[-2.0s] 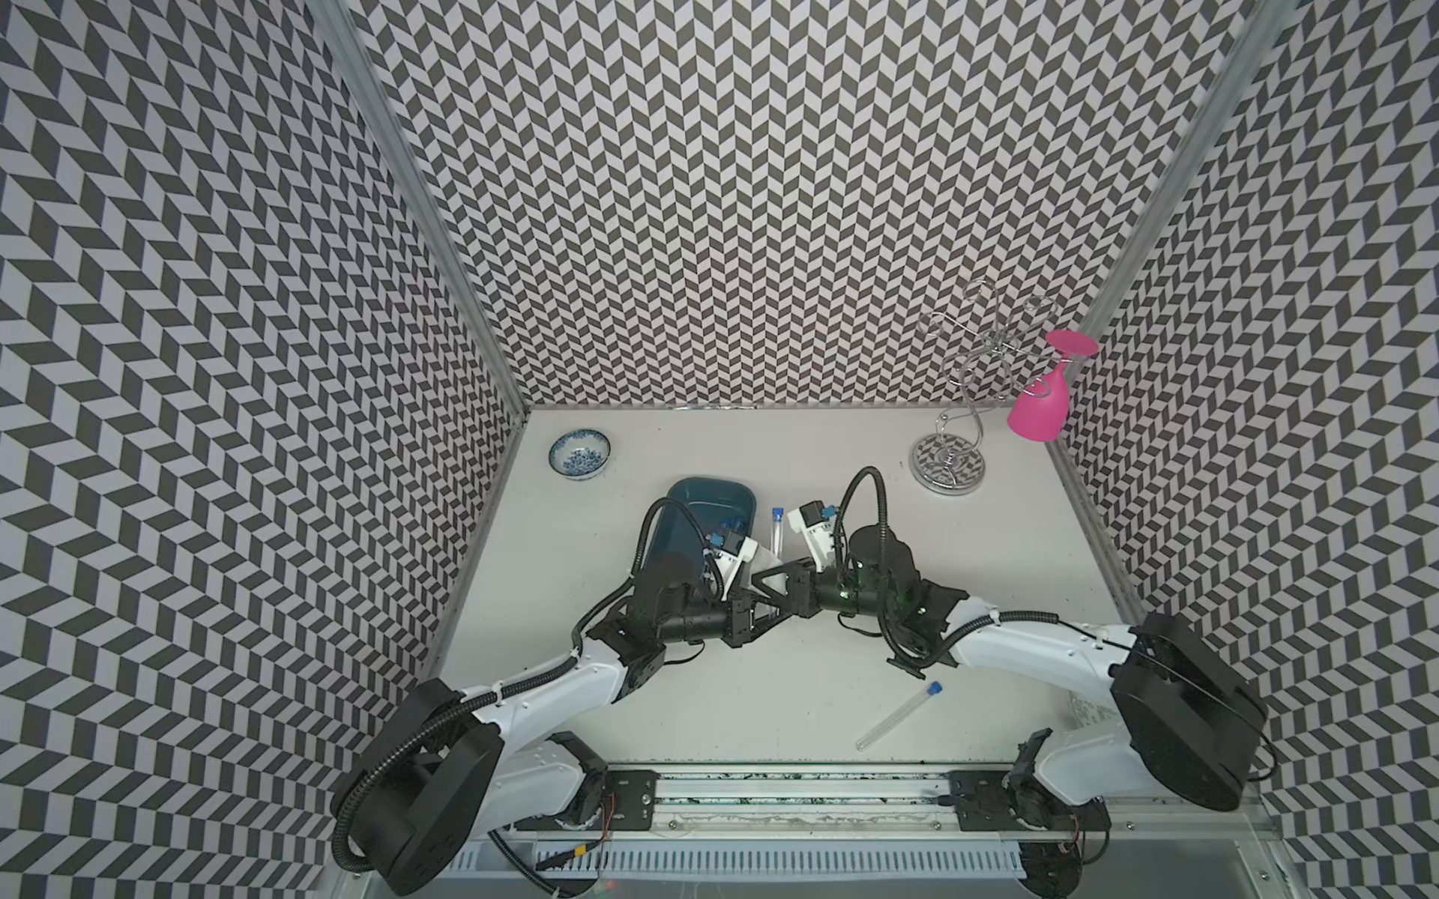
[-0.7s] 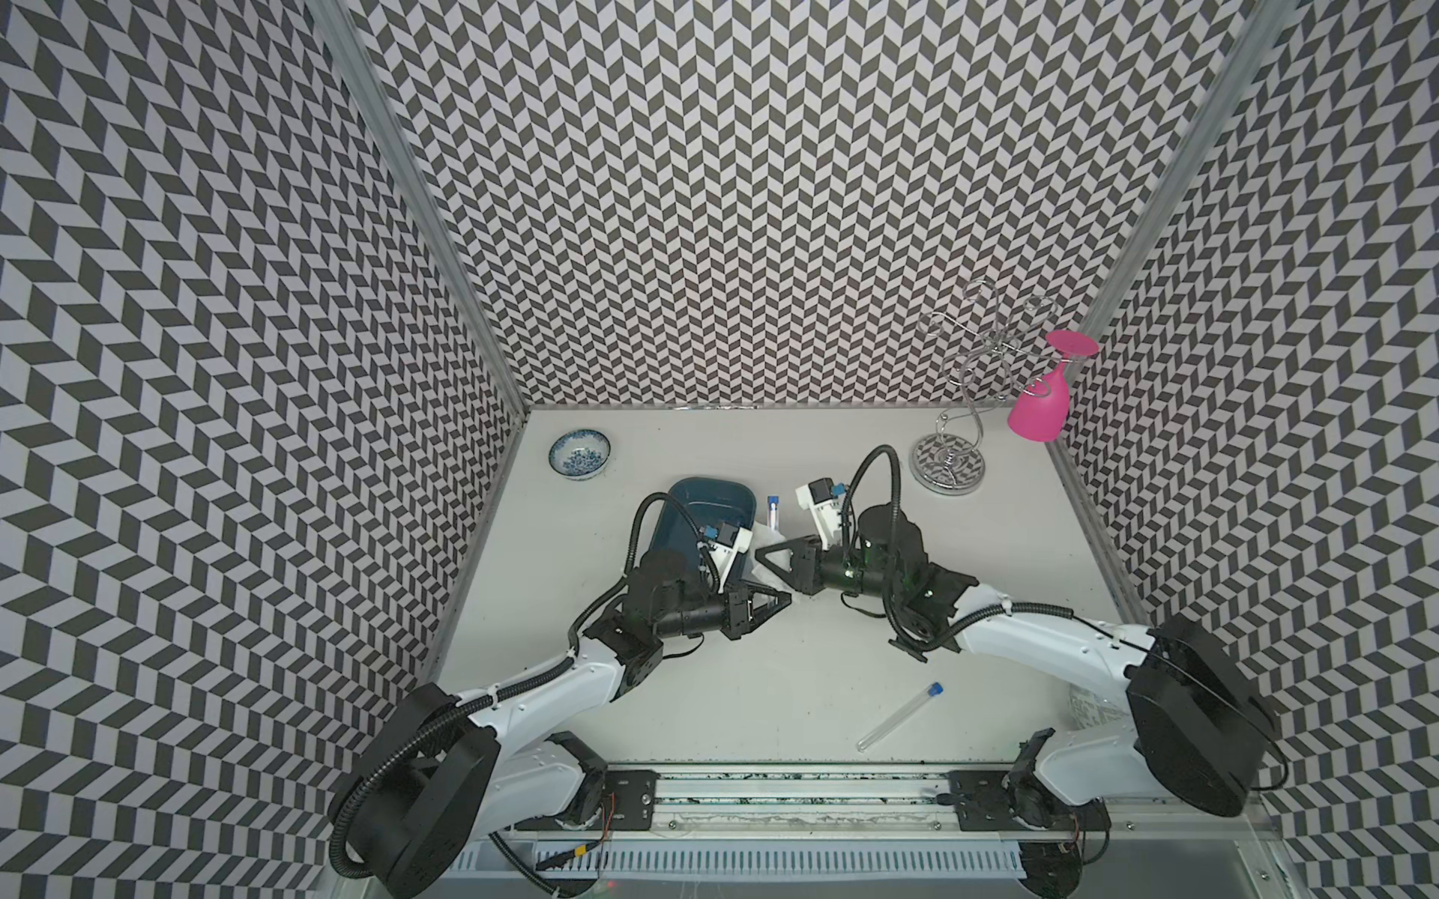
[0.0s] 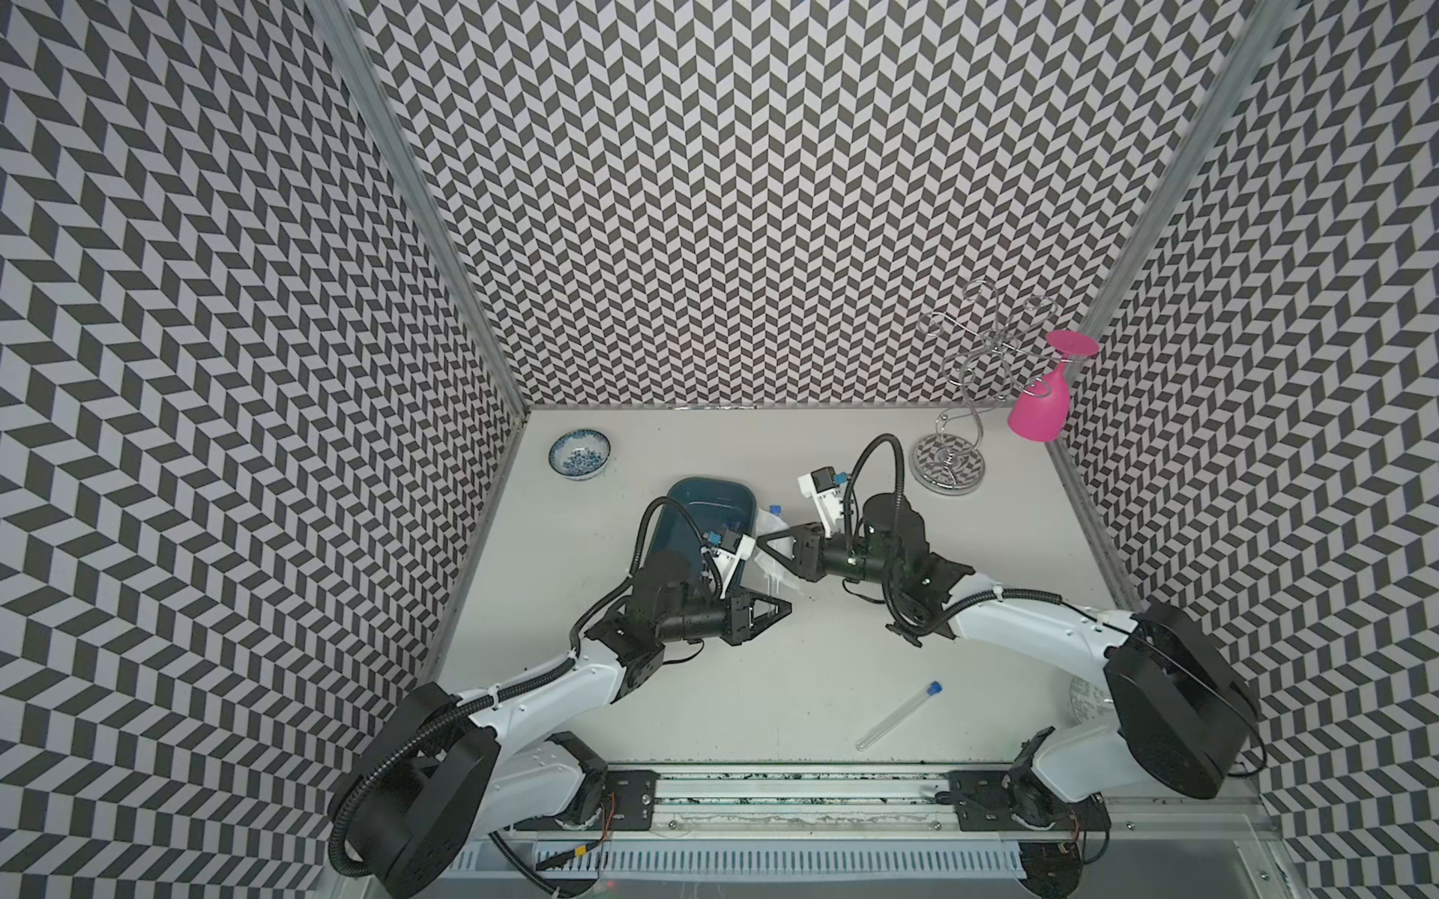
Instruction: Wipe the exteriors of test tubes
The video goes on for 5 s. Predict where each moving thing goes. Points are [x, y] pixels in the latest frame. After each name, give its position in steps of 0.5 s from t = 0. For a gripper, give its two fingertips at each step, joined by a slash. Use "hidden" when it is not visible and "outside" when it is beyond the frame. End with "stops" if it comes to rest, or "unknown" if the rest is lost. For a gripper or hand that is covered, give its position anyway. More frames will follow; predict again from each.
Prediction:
white wipe: [776, 555] [762, 578] [765, 559] [766, 555] [765, 555] [759, 555] [755, 546] [756, 556] [747, 537] [746, 542] [752, 574]
robot's right gripper: [756, 544]/[762, 542] [747, 565]/[760, 561] [742, 538]/[764, 530] [759, 530]/[784, 520] [771, 552]/[787, 546] [762, 555]/[771, 553] [748, 533]/[754, 532] [749, 553]/[754, 551] [739, 541]/[745, 539] [736, 554]/[742, 552] [740, 571]/[745, 569]

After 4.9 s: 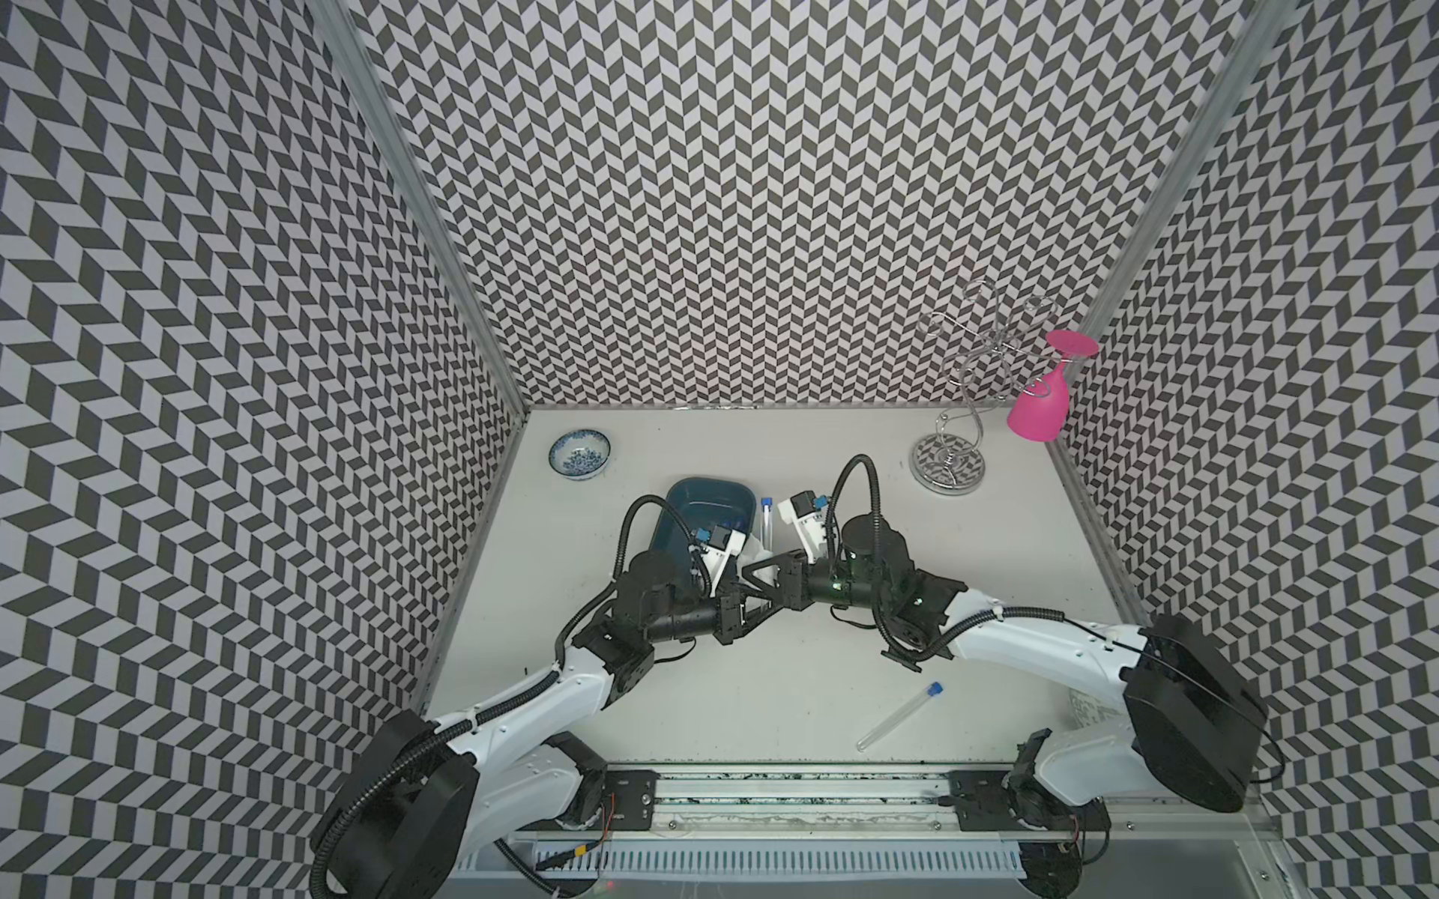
blue-capped test tube: [764, 551] [758, 544] [769, 535] [769, 555] [769, 576] [767, 580] [767, 580] [766, 579] [762, 584] stops
white wipe: [753, 575] [749, 566] [758, 566] [759, 587] [760, 607] [760, 611] [758, 611] [757, 612] [753, 616] [748, 607] [744, 592]
robot's left gripper: [780, 598]/[783, 599] [775, 588]/[779, 591] [759, 599]/[769, 606] [731, 544]/[750, 555] [745, 542]/[764, 551] [756, 544]/[773, 554] [763, 543]/[778, 553] stops
robot's right gripper: [741, 574]/[746, 572] [735, 562]/[740, 561] [746, 553]/[751, 551] [754, 587]/[759, 585] [749, 600]/[754, 598] [748, 602]/[752, 600] [746, 601]/[751, 599] [746, 598]/[751, 596] [744, 598]/[749, 596] stops

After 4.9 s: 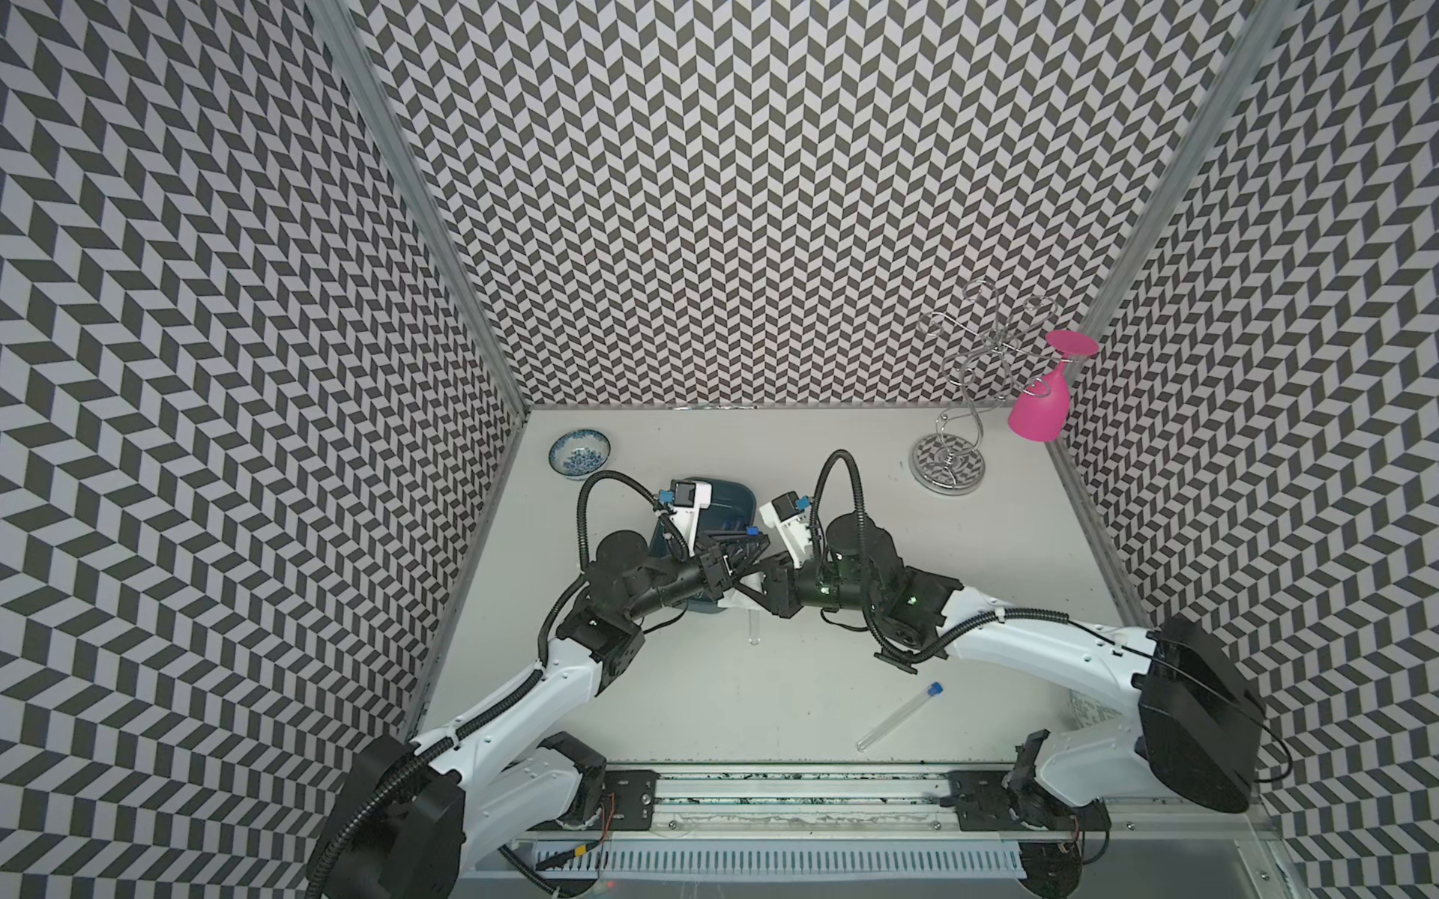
blue-capped test tube: [755, 584] [753, 587] [750, 590] [749, 588] [748, 584] [741, 579] [727, 567] [717, 560] [693, 535] [679, 512] [684, 512]
white wipe: [744, 591] [741, 597] [739, 602] [739, 597] [742, 608] [749, 644] [762, 662] [769, 670] [785, 658] [791, 652] [798, 652]
robot's left gripper: [766, 538]/[775, 543] [768, 539]/[773, 541] [765, 538]/[769, 541] [764, 541]/[768, 543] [763, 540]/[767, 542] [760, 539]/[764, 540] [746, 535]/[750, 536] [719, 507]/[723, 508] [693, 485]/[698, 485] stops
robot's right gripper: [740, 605]/[745, 603] [739, 609]/[743, 606] [729, 579]/[735, 575] [740, 620]/[745, 616] [733, 589]/[739, 586] [734, 591]/[738, 588] [741, 645]/[746, 642] [765, 674]/[769, 671] [779, 661]/[784, 659] [785, 654]/[790, 651] [791, 653]/[796, 650]

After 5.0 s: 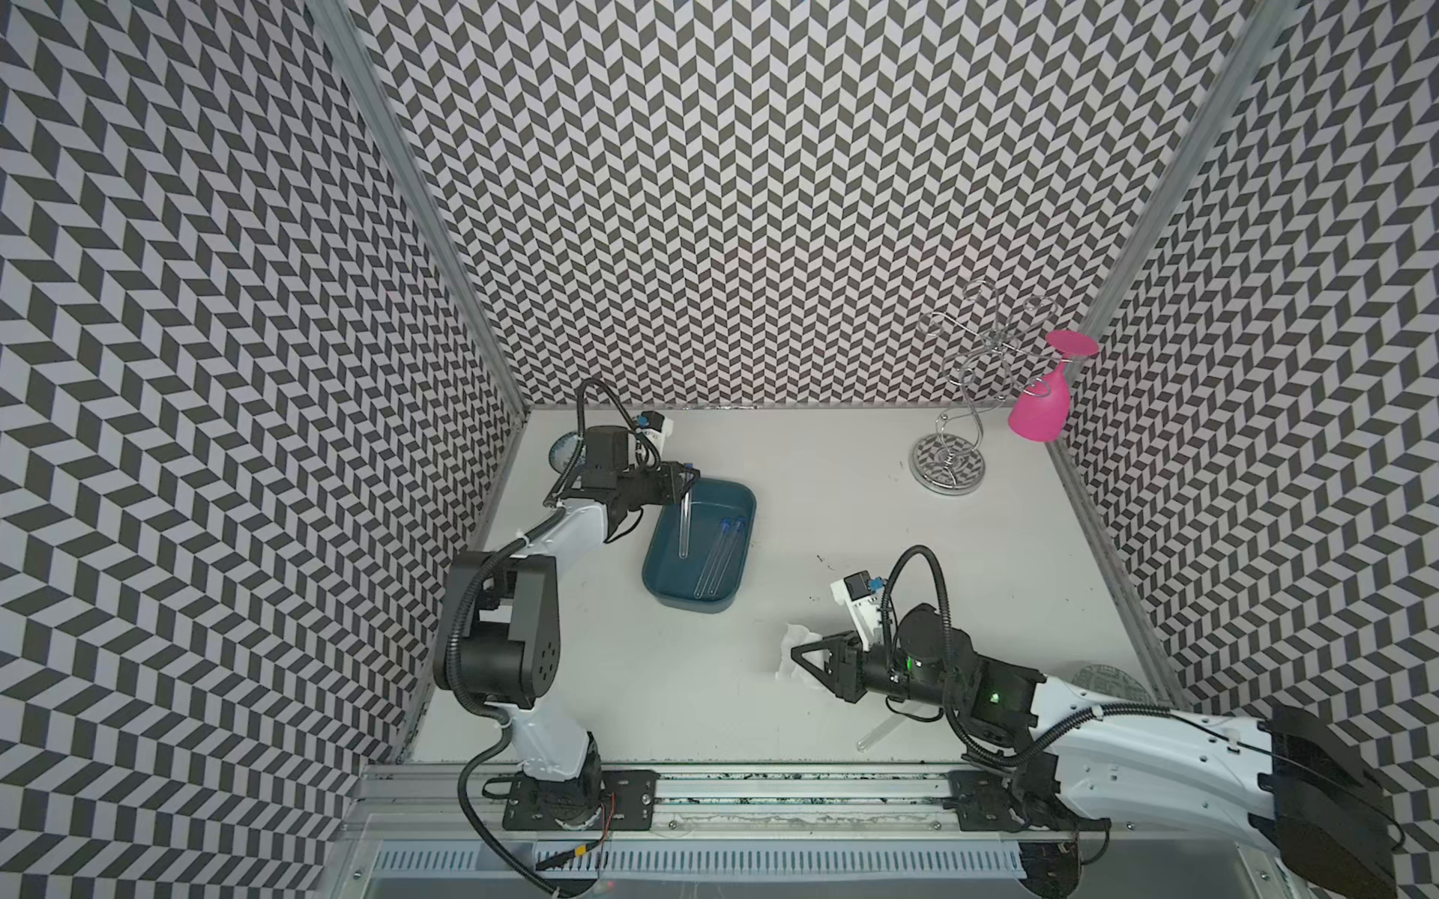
blue-capped test tube: [684, 512] [702, 537] [707, 547] stops
blue-capped test tube: [899, 717] [899, 717] [899, 717] [899, 717] [899, 717] [899, 717] [899, 717] [896, 712] [887, 709] [872, 694] [861, 656]
white wipe: [798, 652] [796, 656] [803, 641] [810, 633] stops
robot's left gripper: [692, 473]/[698, 474] [700, 492]/[709, 493] [695, 473]/[715, 475] [709, 532]/[728, 537] [717, 556]/[735, 561] [735, 582]/[753, 590] [753, 596]/[771, 605] [757, 599]/[775, 608] [757, 605]/[775, 614] [757, 609]/[774, 620] [759, 617]/[777, 628]
robot's right gripper: [791, 653]/[796, 650] [788, 654]/[794, 652] [782, 625]/[791, 624] [769, 608]/[799, 605] [792, 582]/[826, 579] [864, 641]/[892, 646] [905, 677]/[930, 691] [907, 670]/[934, 685] [899, 695]/[925, 710] [878, 662]/[888, 667] [867, 638]/[874, 640]

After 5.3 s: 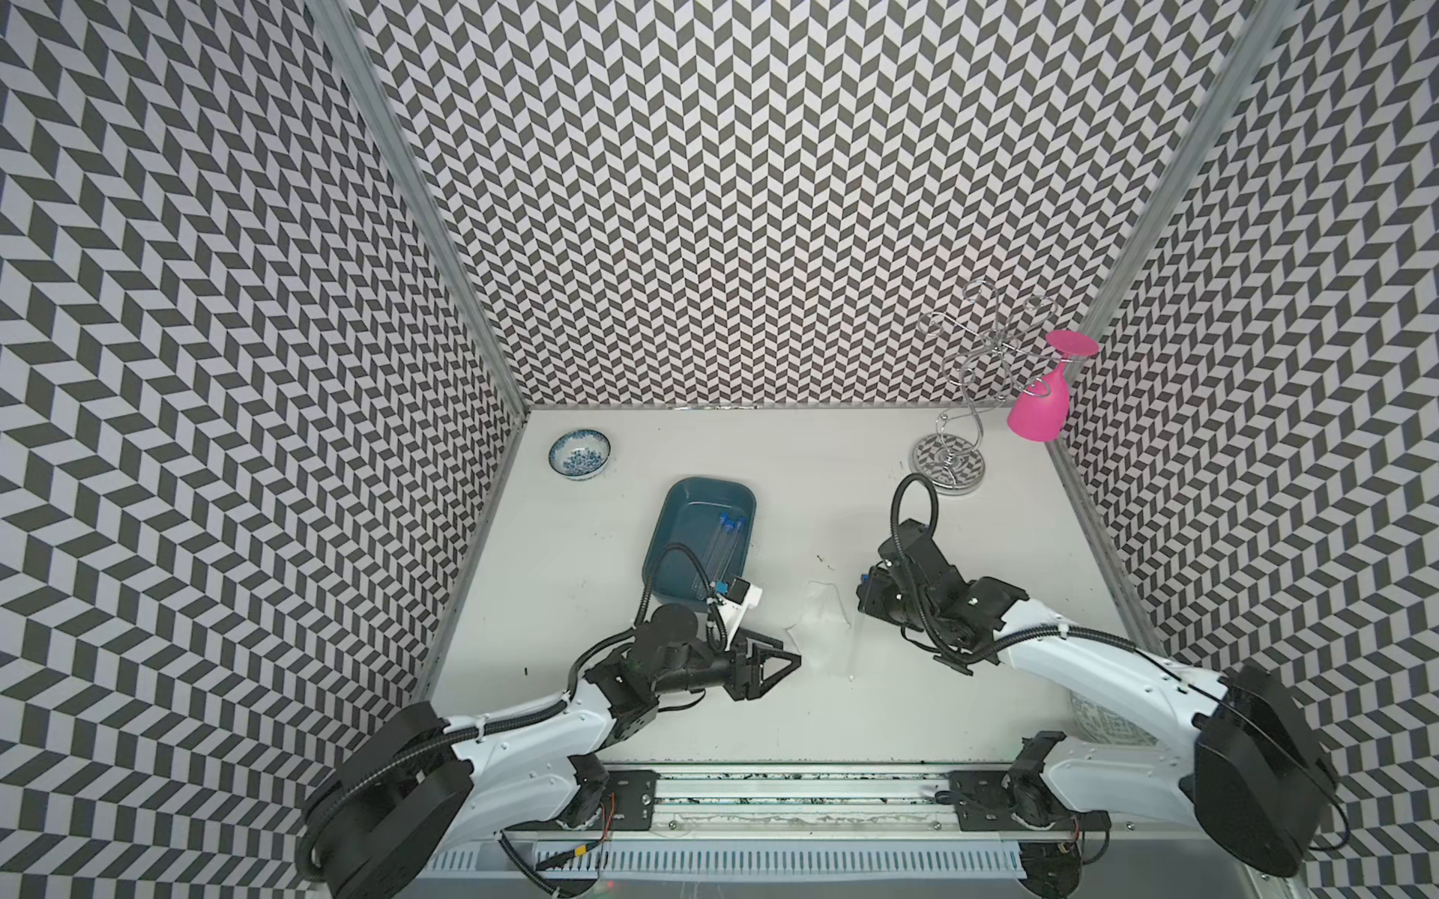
blue-capped test tube: [857, 627] [832, 587] [820, 579] [815, 570] [813, 563] [810, 562] [805, 564] [798, 564] [773, 562] [758, 561] [755, 564]
robot's left gripper: [784, 647]/[800, 661] [834, 638]/[846, 654] [822, 625]/[837, 637] [814, 614]/[827, 622] [799, 610]/[812, 620] [790, 601]/[804, 610] [802, 610]/[808, 615] [801, 611]/[804, 614] [777, 612]/[780, 613] [762, 613]/[765, 615] [761, 616]/[764, 618]
robot's right gripper: [860, 591]/[866, 593] [836, 548]/[841, 550] [826, 543]/[831, 544] [825, 536]/[830, 537] [832, 530]/[836, 531] [824, 531]/[828, 532] [816, 532]/[820, 533] [806, 535]/[823, 538] [824, 526]/[846, 528] [809, 583]/[828, 581] [803, 593]/[815, 590]

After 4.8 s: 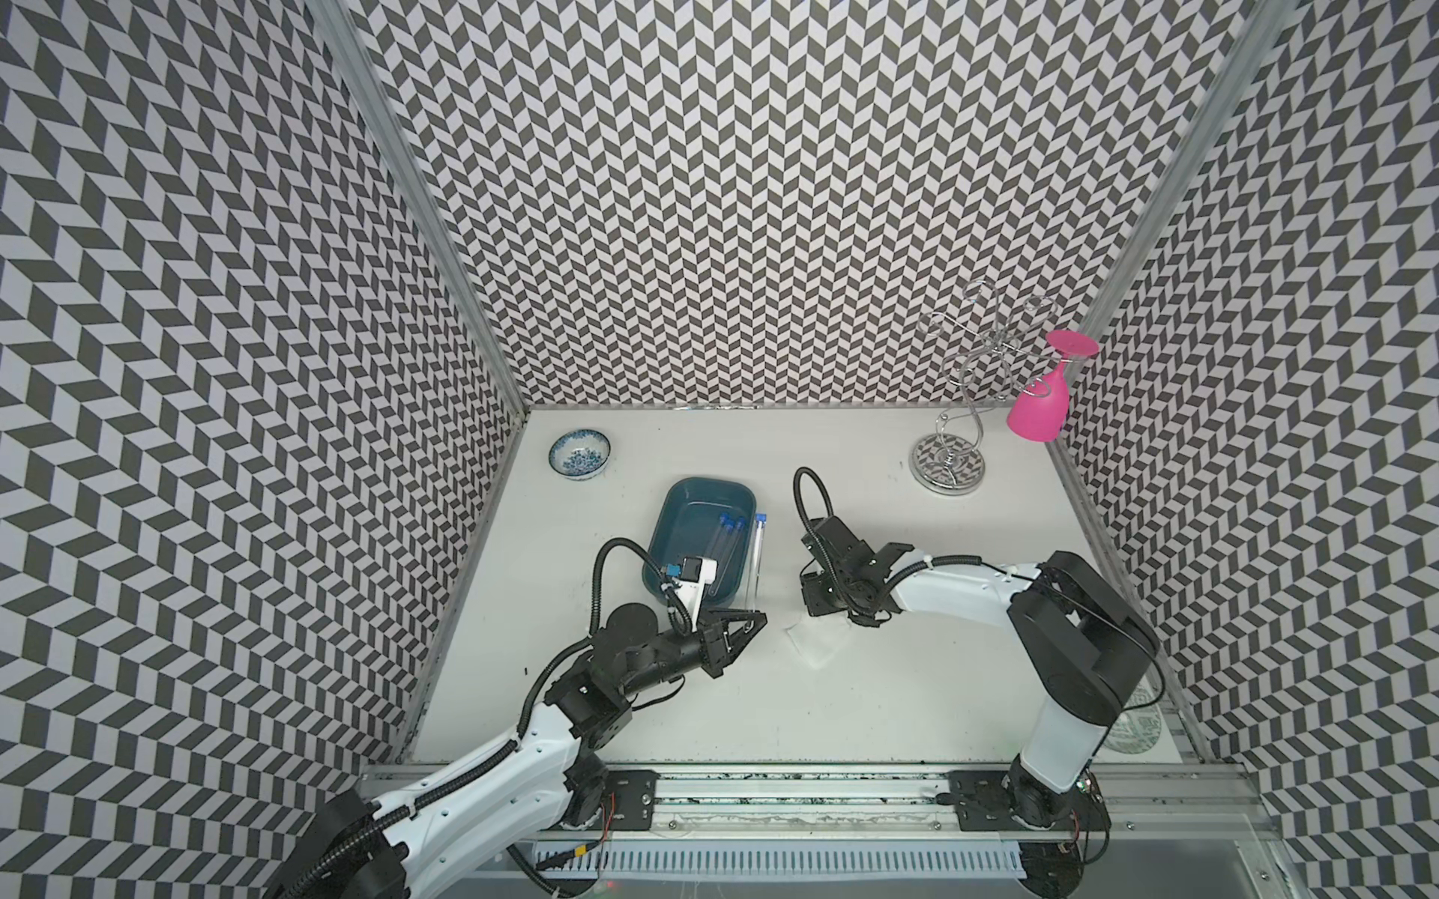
blue-capped test tube: [755, 564] [755, 564] [761, 565] [766, 561] [765, 555] [751, 562] [752, 565] [759, 567] [777, 561] [790, 566] [791, 566]
white wipe: [816, 634] [816, 634] [816, 634] [816, 634] [816, 634] [813, 636] [811, 633] [816, 601] [801, 550] [786, 557] [791, 562]
robot's left gripper: [761, 616]/[764, 617] [761, 616]/[764, 618] [763, 620]/[766, 622] [776, 611]/[780, 613] [770, 608]/[773, 610] [757, 615]/[761, 617] [757, 616]/[761, 618] [761, 622]/[765, 624] [782, 606]/[786, 608] [809, 615]/[813, 617] [809, 616]/[813, 619]
robot's right gripper: [806, 596]/[823, 593] [809, 591]/[811, 590] [813, 534]/[814, 534] [801, 542]/[802, 542] [804, 587]/[813, 587] [794, 600]/[810, 595] [809, 596]/[811, 595] [814, 547]/[816, 547] [808, 517]/[809, 517] [771, 521]/[773, 521] [769, 510]/[784, 511]

